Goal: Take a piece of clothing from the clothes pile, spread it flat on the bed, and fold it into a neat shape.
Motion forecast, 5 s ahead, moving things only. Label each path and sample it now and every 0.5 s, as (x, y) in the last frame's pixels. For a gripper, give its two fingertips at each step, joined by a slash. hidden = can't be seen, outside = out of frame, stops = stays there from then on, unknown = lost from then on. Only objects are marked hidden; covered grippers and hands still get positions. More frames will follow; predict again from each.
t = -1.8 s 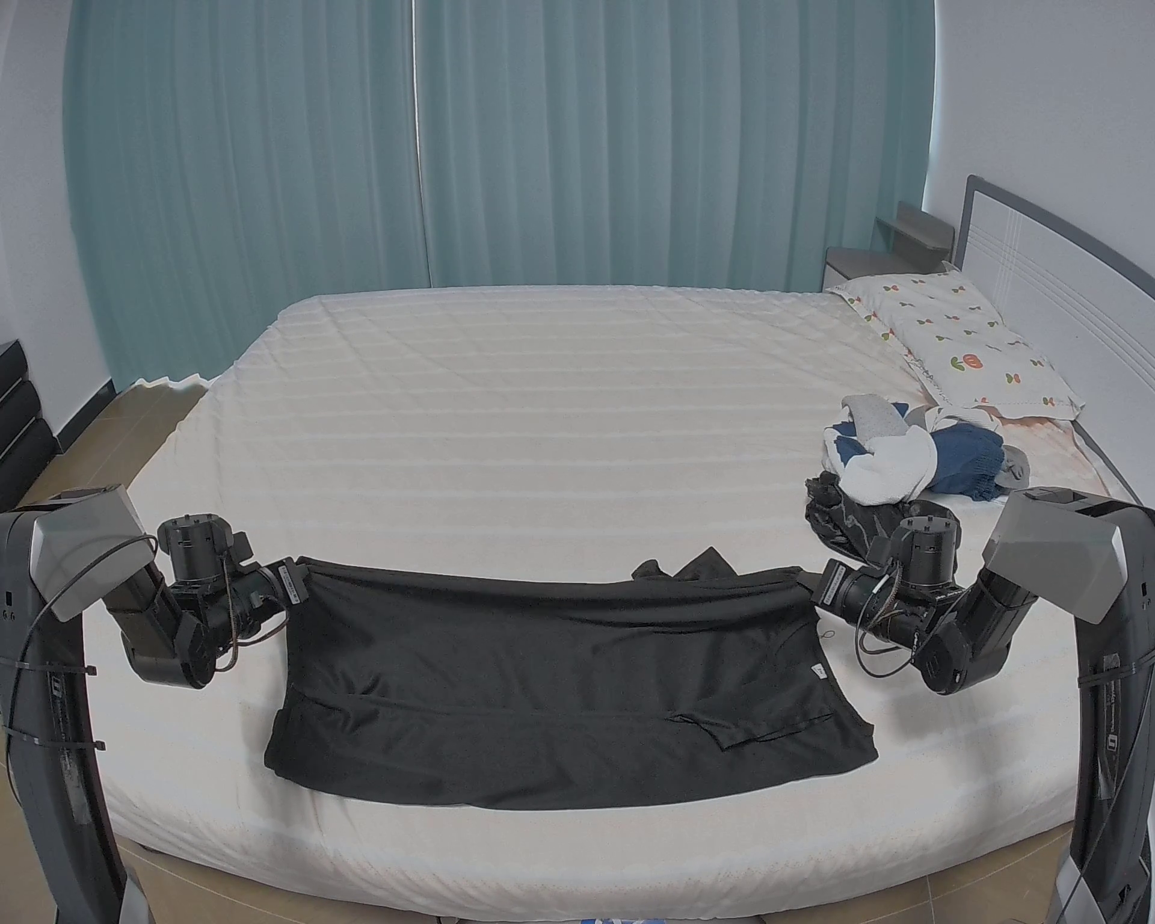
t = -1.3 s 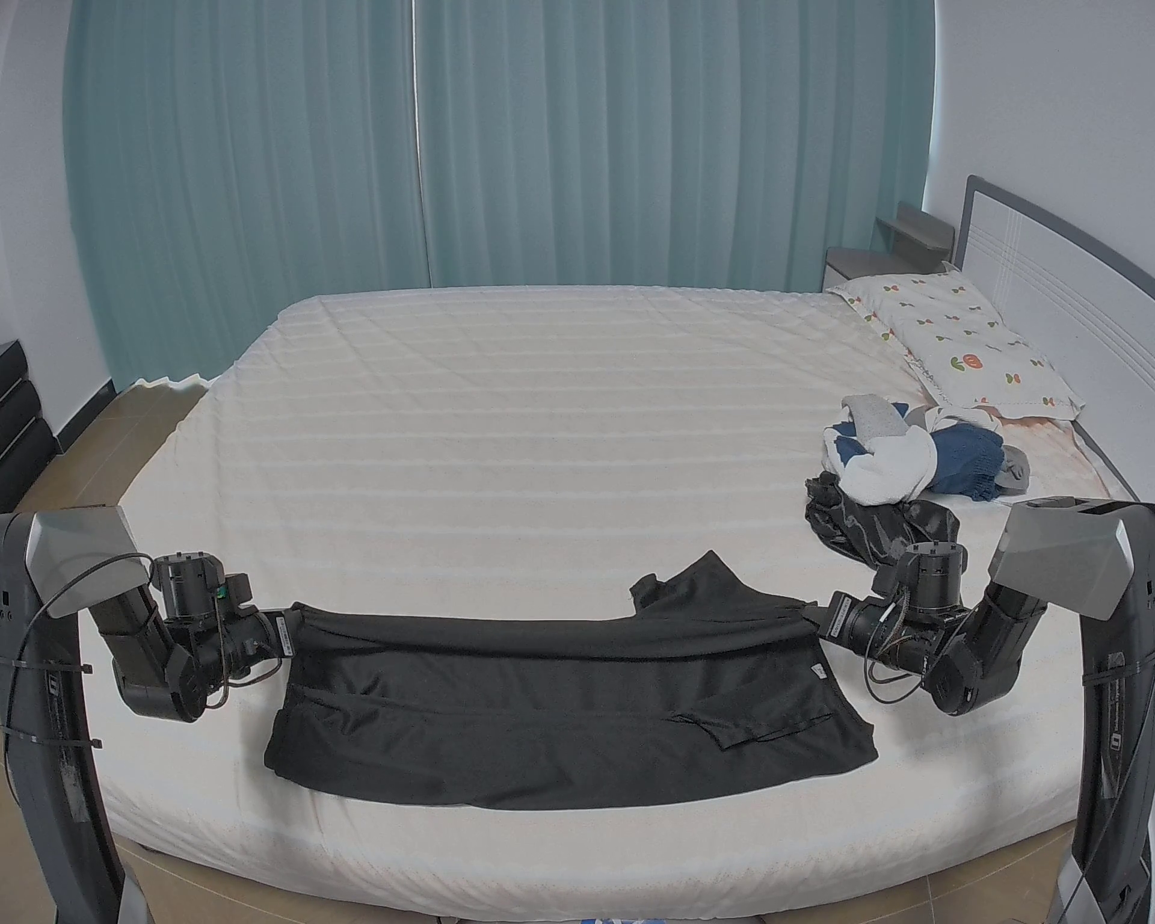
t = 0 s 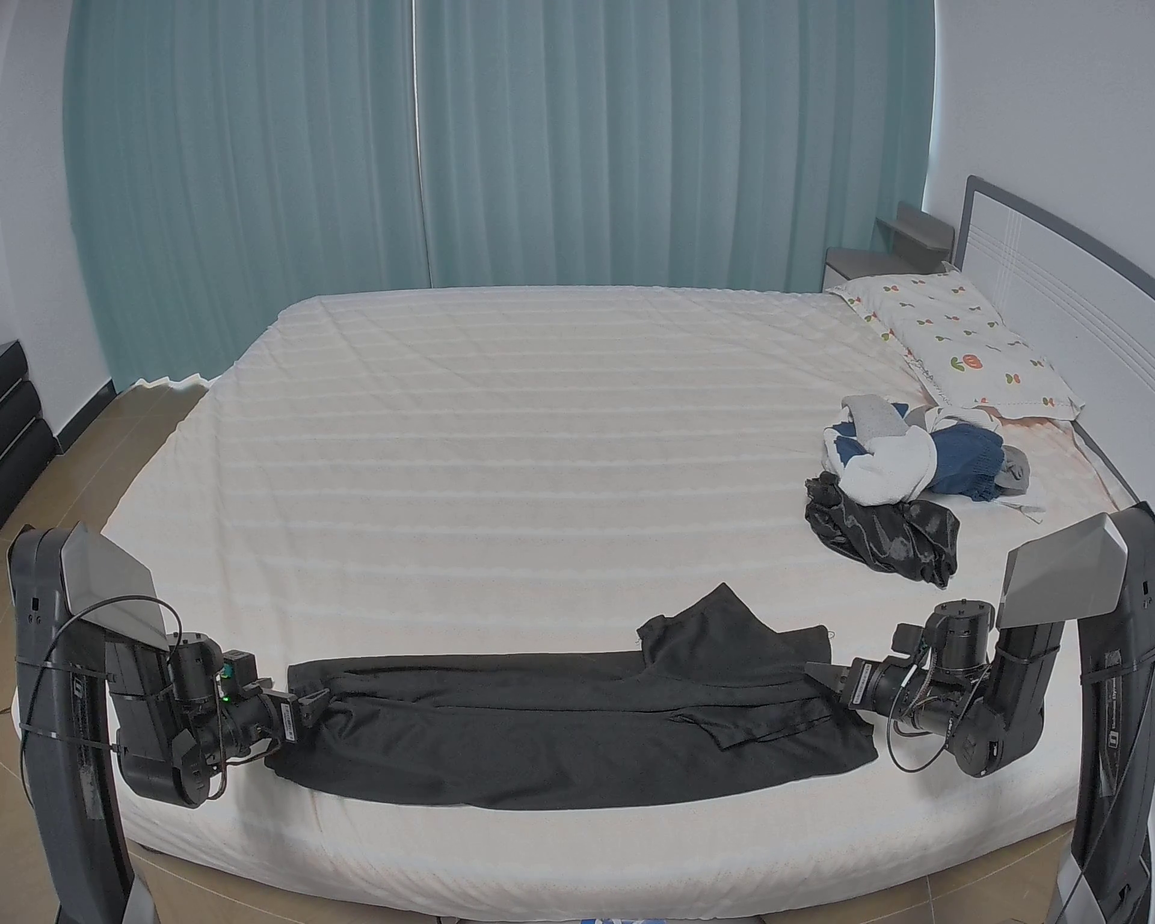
black T-shirt: (581, 716) (581, 716) (581, 716) (581, 716) (581, 716) (581, 716) (581, 716) (580, 715) (579, 700) stops
robot's left gripper: (271, 681)/(326, 692) (242, 662)/(296, 643) (278, 663)/(326, 624) (291, 638)/(339, 599) (290, 663)/(343, 633) (312, 654)/(318, 651) (310, 648)/(314, 646) (306, 636)/(309, 634) (297, 621)/(300, 619) (290, 610)/(294, 606) (268, 633)/(313, 592)
robot's right gripper: (812, 659)/(849, 665) (822, 602)/(865, 629) (802, 574)/(836, 617) (792, 585)/(825, 630) (790, 591)/(823, 635) (790, 591)/(823, 635) (792, 590)/(827, 633) (807, 612)/(811, 616) (826, 562)/(828, 565) (826, 576)/(828, 579) (820, 561)/(853, 604)

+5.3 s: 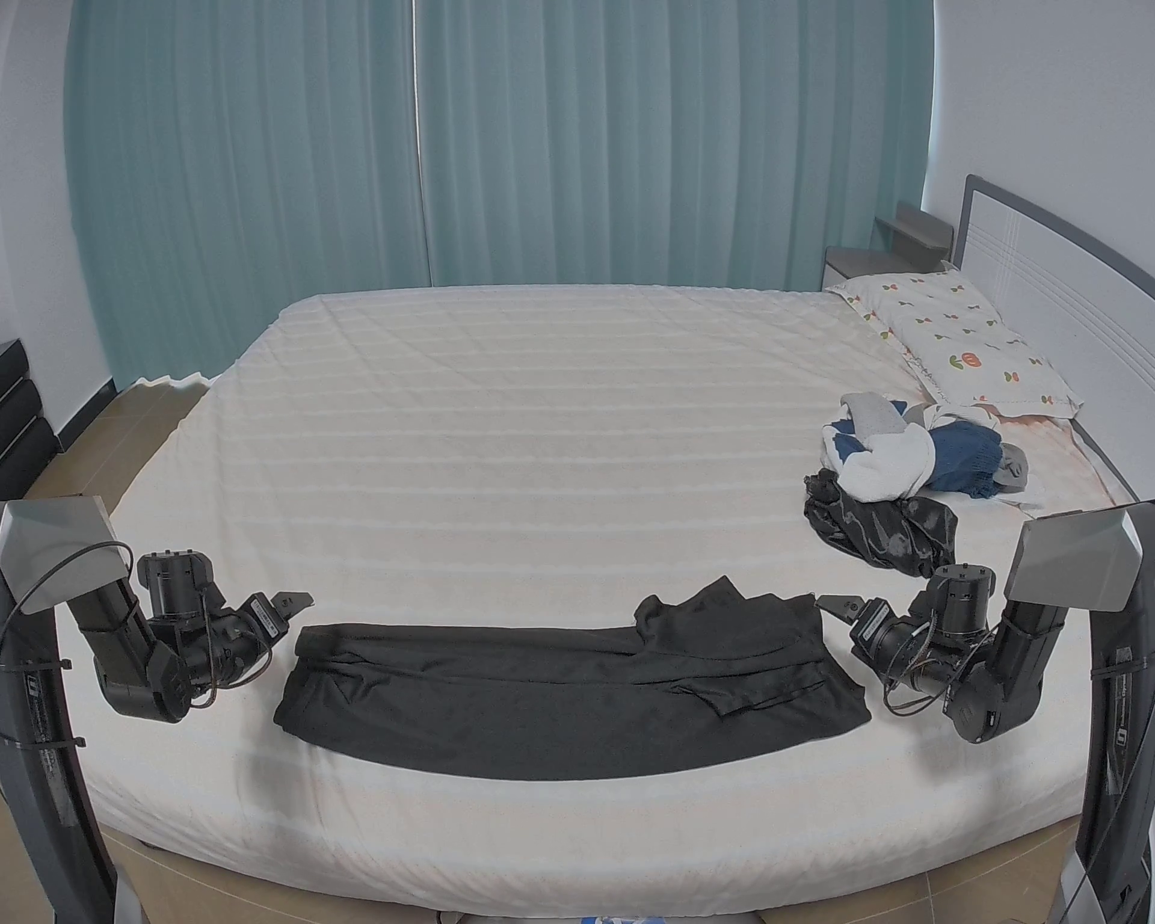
black T-shirt: (577, 689) (580, 661) (581, 655) (581, 655) (581, 655) (581, 655) (581, 655) (581, 655) (581, 656) (581, 664) (579, 689)
robot's left gripper: (265, 642)/(310, 599) (286, 700)/(332, 651) (288, 700)/(338, 654) (288, 701)/(340, 656) (302, 684)/(305, 681) (295, 685)/(299, 682) (295, 683)/(298, 680) (295, 683)/(298, 680) (293, 684)/(296, 682) (283, 701)/(287, 699) (273, 730)/(277, 728)
robot's right gripper: (823, 595)/(856, 642) (831, 607)/(857, 661) (817, 638)/(848, 690) (804, 650)/(837, 701) (796, 662)/(832, 710) (791, 668)/(832, 712) (772, 653)/(815, 697) (790, 667)/(795, 672) (799, 688)/(802, 690) (812, 707)/(815, 709) (818, 735)/(821, 737)

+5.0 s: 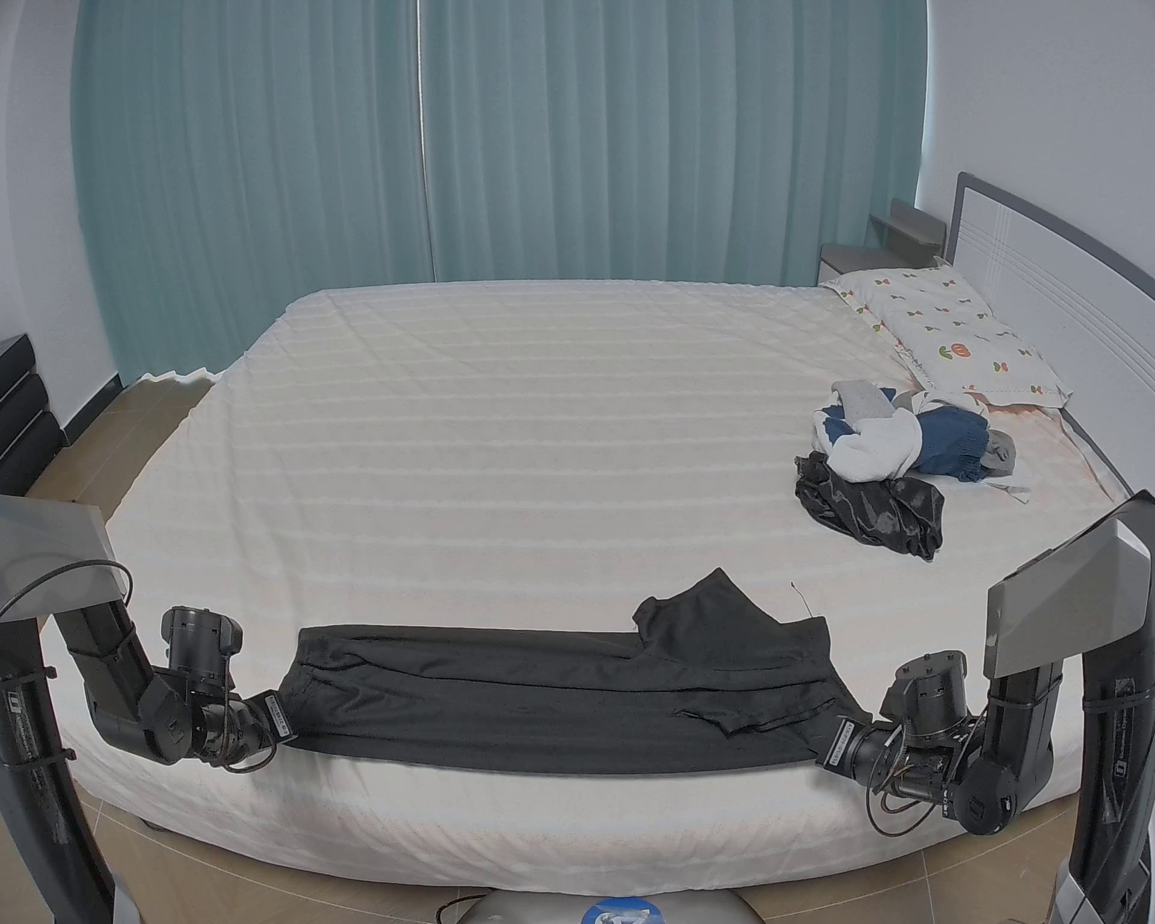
robot's left gripper: (273, 730)/(277, 728) (241, 743)/(304, 720) (229, 700)/(288, 663) (282, 674)/(337, 636) (292, 679)/(296, 677) (286, 671)/(291, 669) (286, 685)/(342, 655) (277, 679)/(331, 647) (304, 675)/(310, 672) (286, 673)/(289, 672) (287, 675)/(290, 674)
robot's right gripper: (818, 735)/(821, 737) (792, 728)/(849, 749) (830, 674)/(887, 701) (830, 661)/(879, 693) (825, 671)/(875, 702) (825, 664)/(875, 696) (822, 669)/(872, 699) (821, 669)/(870, 699) (821, 669)/(870, 700) (822, 669)/(871, 699) (812, 653)/(860, 683)

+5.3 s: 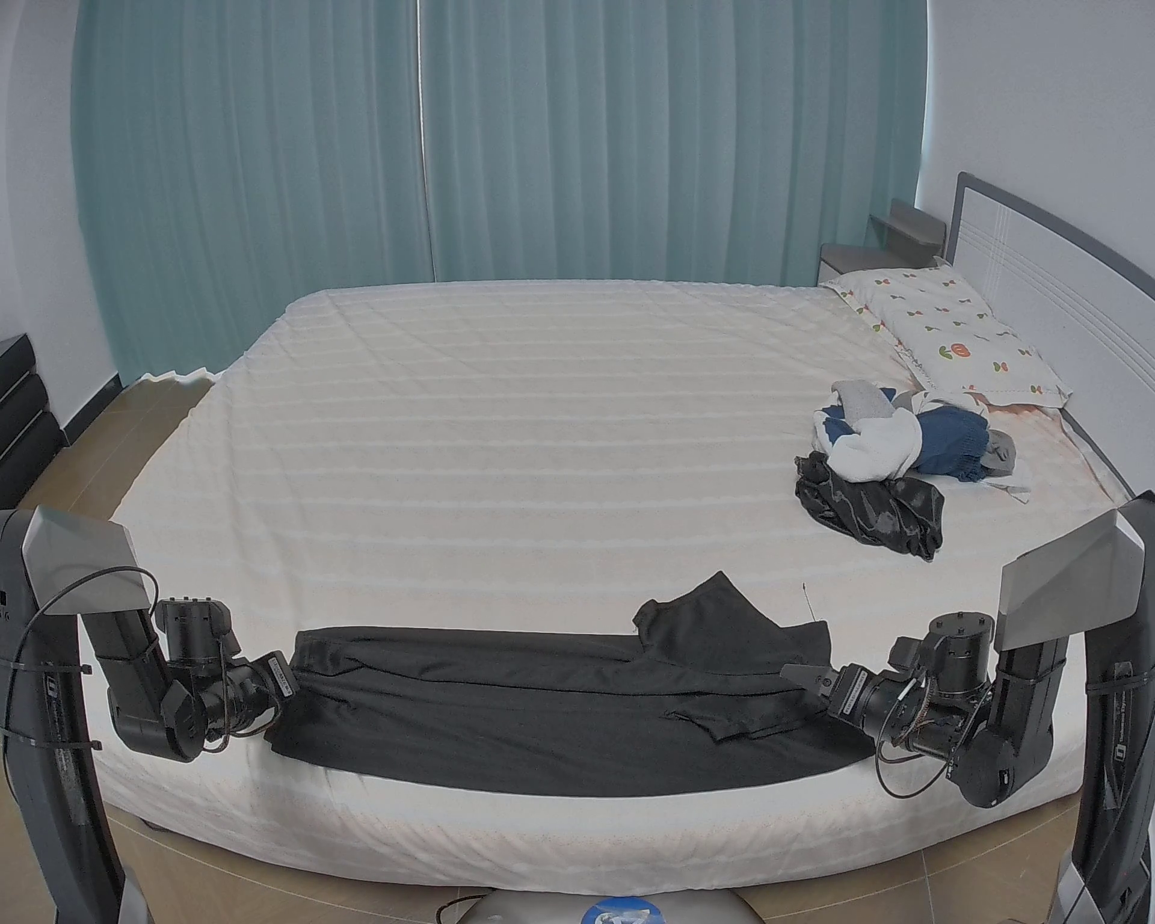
robot's left gripper: (288, 676)/(291, 674) (273, 689)/(310, 671) (264, 686)/(309, 643) stops
robot's right gripper: (789, 663)/(836, 689) (780, 691)/(824, 727) (750, 700)/(796, 739) (738, 692)/(786, 730) (763, 719)/(765, 721) (766, 725)/(769, 727) (765, 748)/(769, 749) (744, 740)/(806, 764) (782, 678)/(834, 713) (774, 670)/(819, 704) (808, 681)/(810, 683)

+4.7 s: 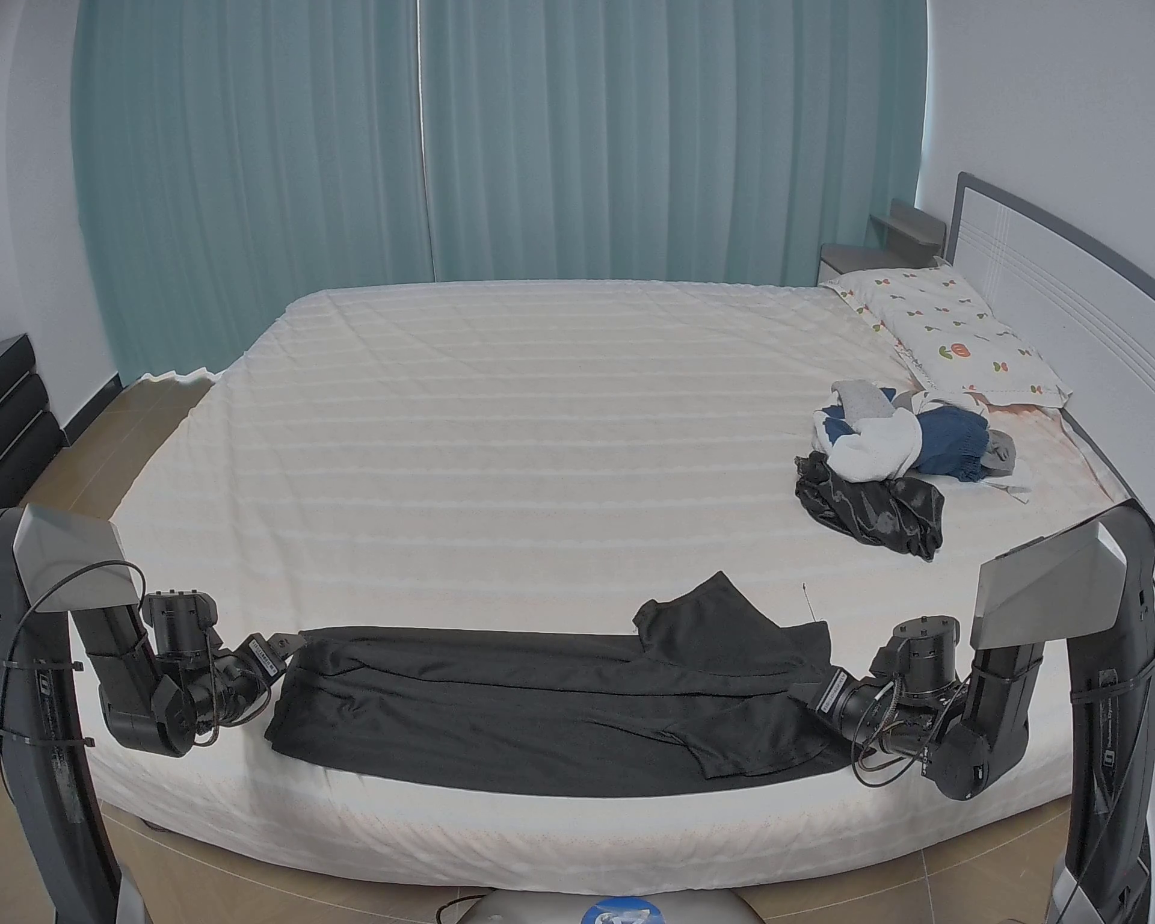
robot's left gripper: (258, 684)/(303, 641) (258, 685)/(302, 641) (257, 680)/(301, 636) (276, 649)/(321, 604) (277, 643)/(334, 610) (294, 640)/(297, 638) (285, 626)/(288, 624) (277, 601)/(280, 599) stops
robot's right gripper: (793, 682)/(806, 692) (813, 679)/(816, 681) (794, 659)/(836, 696) (799, 651)/(841, 690) (799, 653)/(841, 692) (802, 651)/(844, 691) (805, 642)/(846, 682) (806, 615)/(846, 657) (772, 620)/(812, 670) (752, 624)/(797, 675) (753, 640)/(801, 690)

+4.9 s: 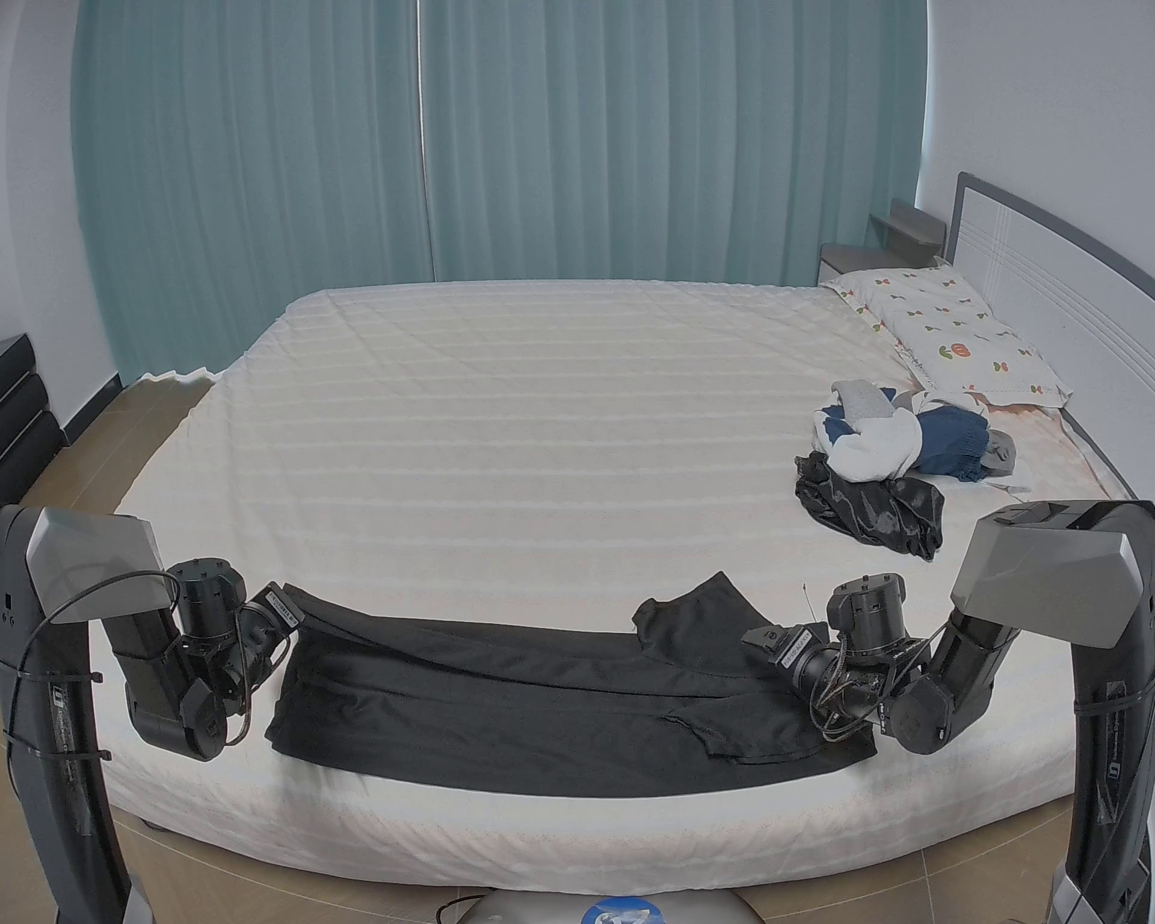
robot's right gripper: (751, 631)/(798, 681) (756, 634)/(803, 681) (781, 646)/(784, 649) (796, 633)/(812, 649) (779, 608)/(829, 656) (751, 606)/(803, 642) (775, 636)/(778, 637) (794, 655)/(797, 657) (798, 685)/(801, 686) (774, 661)/(828, 698) (742, 650)/(790, 709)

